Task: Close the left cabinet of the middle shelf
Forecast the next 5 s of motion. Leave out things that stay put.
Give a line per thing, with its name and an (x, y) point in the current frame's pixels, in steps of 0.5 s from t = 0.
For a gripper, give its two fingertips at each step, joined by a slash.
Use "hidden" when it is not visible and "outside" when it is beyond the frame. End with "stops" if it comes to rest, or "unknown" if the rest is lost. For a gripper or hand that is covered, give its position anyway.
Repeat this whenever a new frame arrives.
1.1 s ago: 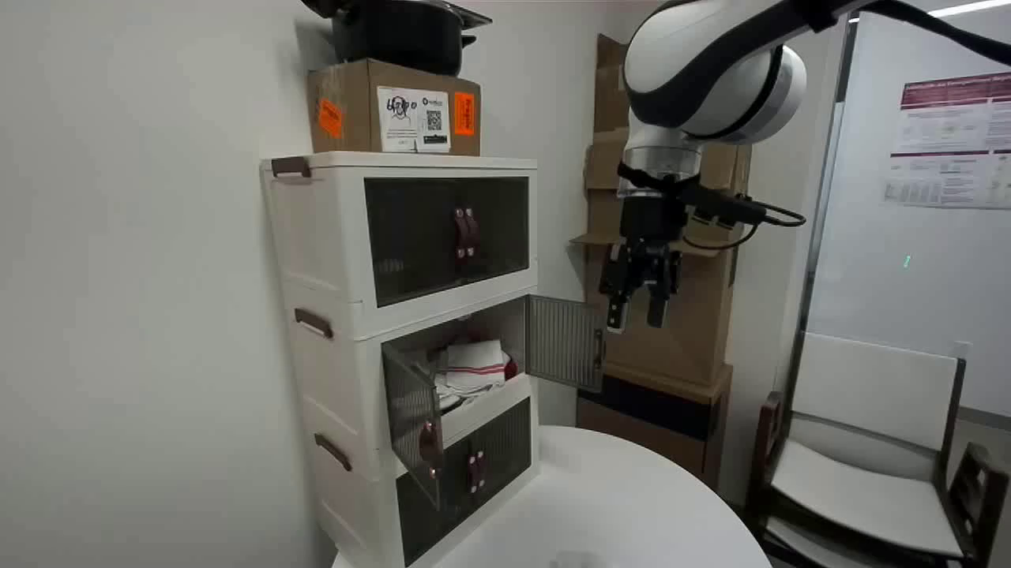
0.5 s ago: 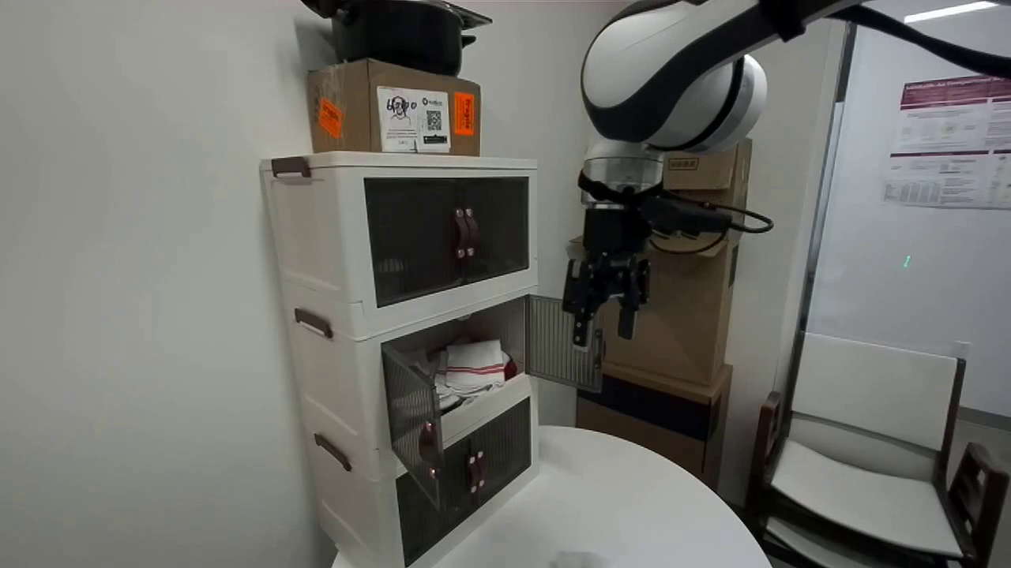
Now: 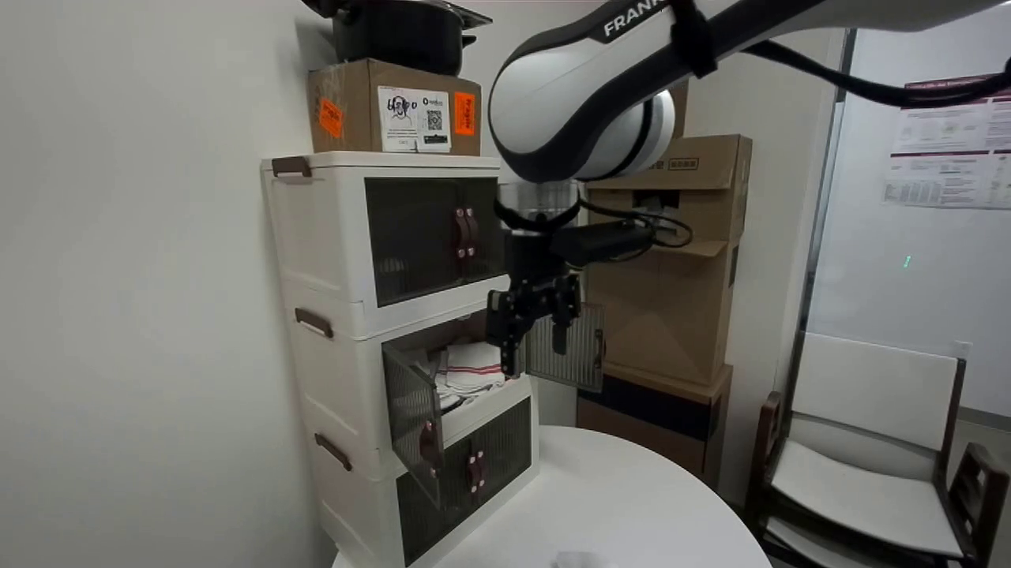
translucent ribbed cabinet door: (412, 420) (412, 420) (412, 420) (427, 410) (441, 399) (441, 388) (439, 385) (439, 385) (439, 385) (436, 381) (431, 378)
gripper: (559, 353)/(514, 375) (494, 361)/(443, 380) (451, 370)/(395, 388) (468, 362)/(415, 384) (497, 335)/(448, 357) (485, 330)/(434, 346) (457, 344)/(405, 358) (482, 352)/(440, 370) (484, 340)/(442, 355) (486, 336)/(442, 348) (487, 330)/(444, 343)

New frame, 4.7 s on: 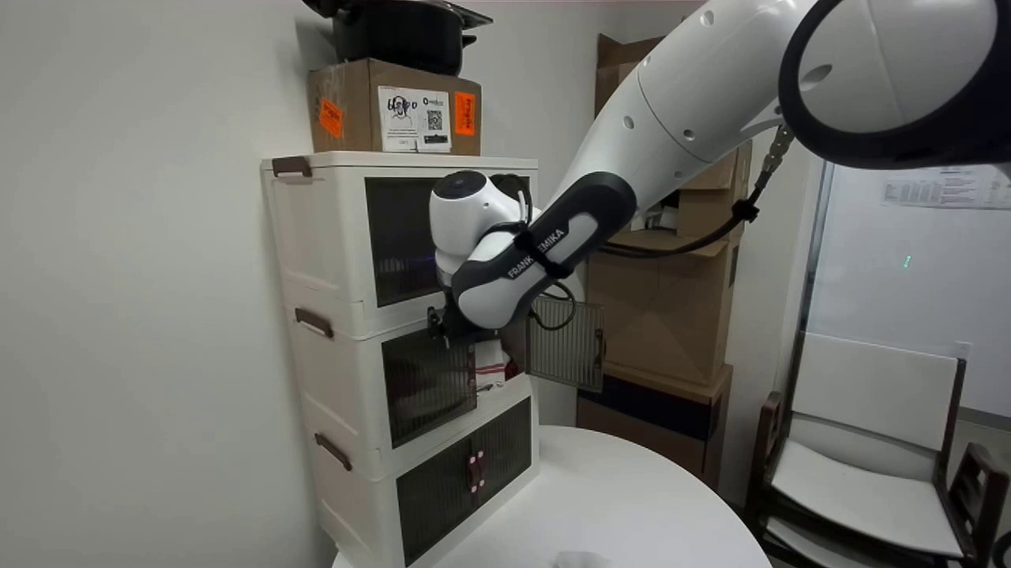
gripper: (492, 330)/(449, 343) (469, 333)/(424, 345) (448, 346)/(406, 360) (465, 368)/(427, 382) (477, 373)/(439, 389) (490, 382)/(453, 399) (477, 380)/(441, 398) (455, 366)/(419, 383) (454, 363)/(420, 381) (456, 370)/(420, 387) (508, 385)/(470, 404)

